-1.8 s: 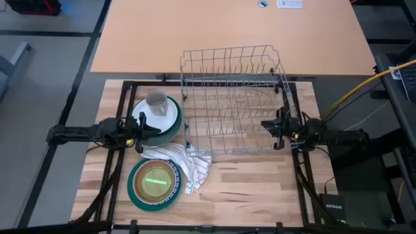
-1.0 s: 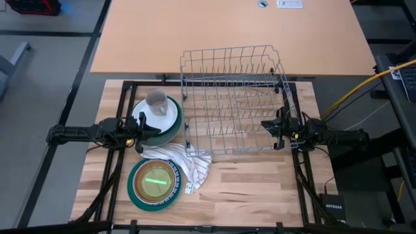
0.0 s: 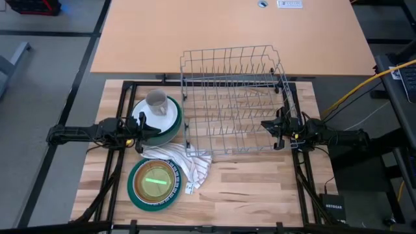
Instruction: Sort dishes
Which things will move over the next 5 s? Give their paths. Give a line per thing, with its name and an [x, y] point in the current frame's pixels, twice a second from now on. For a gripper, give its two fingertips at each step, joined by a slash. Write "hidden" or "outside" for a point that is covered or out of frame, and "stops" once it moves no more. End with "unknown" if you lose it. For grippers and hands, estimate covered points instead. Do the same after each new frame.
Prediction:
grey mug: [157, 103] [157, 103] [157, 103] [157, 103] [157, 103] [157, 103] [157, 103] [157, 103] [155, 103] [154, 89] [151, 79]
robot's left gripper: [161, 132]/[161, 132] [161, 131]/[161, 131] [157, 117]/[157, 118] [152, 106]/[156, 113] [145, 102]/[149, 109] [155, 102]/[159, 109] [156, 100]/[159, 107] [153, 102]/[155, 109] [156, 108]/[156, 111] [157, 99]/[157, 100] [149, 79]/[149, 79]

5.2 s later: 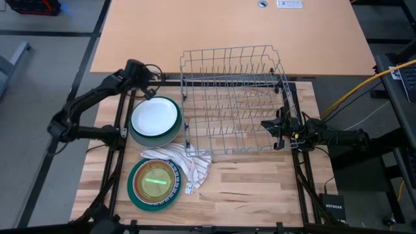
grey mug: [148, 78] [147, 83] [146, 88] [145, 89] stops
robot's left gripper: [149, 81]/[149, 81] [148, 95]/[148, 95] [149, 96]/[150, 97] [149, 96]/[150, 97] [148, 95]/[150, 98] [147, 93]/[150, 97] [148, 94]/[151, 97] [160, 104]/[162, 109] [165, 118]/[167, 123] [163, 130]/[164, 135] [160, 131]/[161, 136]

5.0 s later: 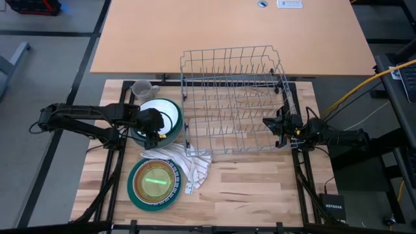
white plate: [156, 118] [156, 118] [157, 116] [156, 112] [159, 112] [160, 111] [161, 111] stops
robot's left gripper: [160, 131]/[161, 136] [159, 133]/[160, 138] [159, 133]/[159, 138] [159, 129]/[159, 134] [161, 128]/[161, 129] [164, 126]/[164, 126] [163, 124]/[163, 124] stops
robot's right gripper: [263, 121]/[263, 119] [263, 121]/[263, 119] [263, 121]/[263, 119] [263, 121]/[263, 119] [263, 120]/[263, 119] [264, 118]/[264, 117] [256, 114]/[257, 112] [225, 115]/[225, 113] [205, 112]/[205, 111] [201, 109]/[201, 107] [199, 114]/[201, 105]

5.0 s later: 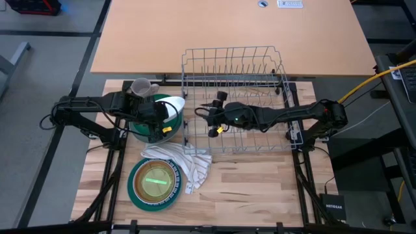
white plate: [164, 110] [166, 112] [165, 113] [163, 111] [162, 110] [164, 101] [168, 92] [171, 82] [207, 68] [242, 54] [260, 57]
robot's left gripper: [163, 122]/[163, 122] [163, 126]/[163, 126] [163, 129]/[163, 129] [163, 128]/[163, 128] [164, 126]/[164, 129] [166, 114]/[166, 119] [165, 101]/[166, 105] [159, 94]/[160, 95] [159, 93]/[159, 93] [161, 98]/[161, 98] [163, 101]/[163, 101]
robot's right gripper: [199, 114]/[201, 105] [186, 119]/[185, 109] [179, 124]/[176, 117] [178, 123]/[177, 121] [177, 122]/[177, 121] [177, 119]/[177, 118] [173, 114]/[173, 113] [181, 95]/[181, 94] [203, 58]/[203, 57] [240, 42]/[241, 41] [258, 41]/[259, 41]

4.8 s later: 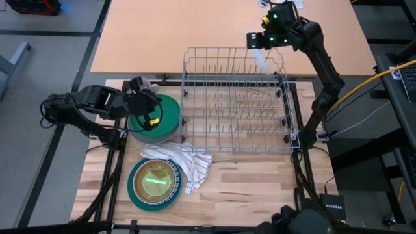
white plate: [258, 53] [264, 62] [260, 60] [261, 61] [264, 61] [266, 60] stops
robot's left gripper: [162, 99]/[162, 100] [163, 101]/[163, 101] [163, 101]/[163, 101] [163, 101]/[163, 101] [163, 101]/[163, 101] [163, 101]/[163, 101] [163, 101]/[163, 101] [179, 114]/[179, 116] [201, 110]/[201, 110] [201, 122]/[201, 122] [200, 123]/[200, 123]
robot's right gripper: [253, 41]/[254, 41] [257, 50]/[258, 50] [253, 48]/[254, 48] [258, 48]/[259, 48] [262, 50]/[263, 50] [264, 53]/[265, 53] [264, 56]/[265, 56] [263, 57]/[263, 57] [264, 58]/[265, 58] [265, 61]/[267, 61] [271, 63]/[272, 63]

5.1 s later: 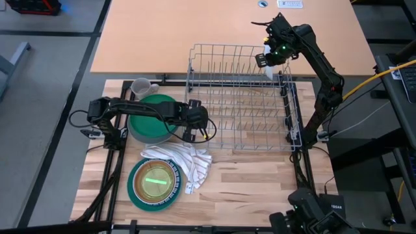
white plate: [268, 58] [269, 59] [271, 60] [272, 63] [272, 65] [272, 67] [272, 68] [272, 71] stops
robot's left gripper: [200, 123]/[200, 123] [200, 124]/[200, 124] [198, 124]/[197, 124] [197, 124]/[197, 124] [197, 124]/[197, 125] [197, 126]/[197, 126] [197, 126]/[197, 126] [197, 125]/[197, 126] [197, 124]/[197, 124] [195, 124]/[195, 124] [168, 124]/[168, 124]
robot's right gripper: [271, 64]/[273, 64] [273, 66]/[274, 65] [276, 64]/[280, 63] [273, 69]/[278, 67] [273, 78]/[278, 76] [272, 79]/[277, 78] [272, 79]/[279, 77] [270, 80]/[280, 76] [271, 80]/[281, 75] [279, 63]/[290, 58] [266, 65]/[275, 61]

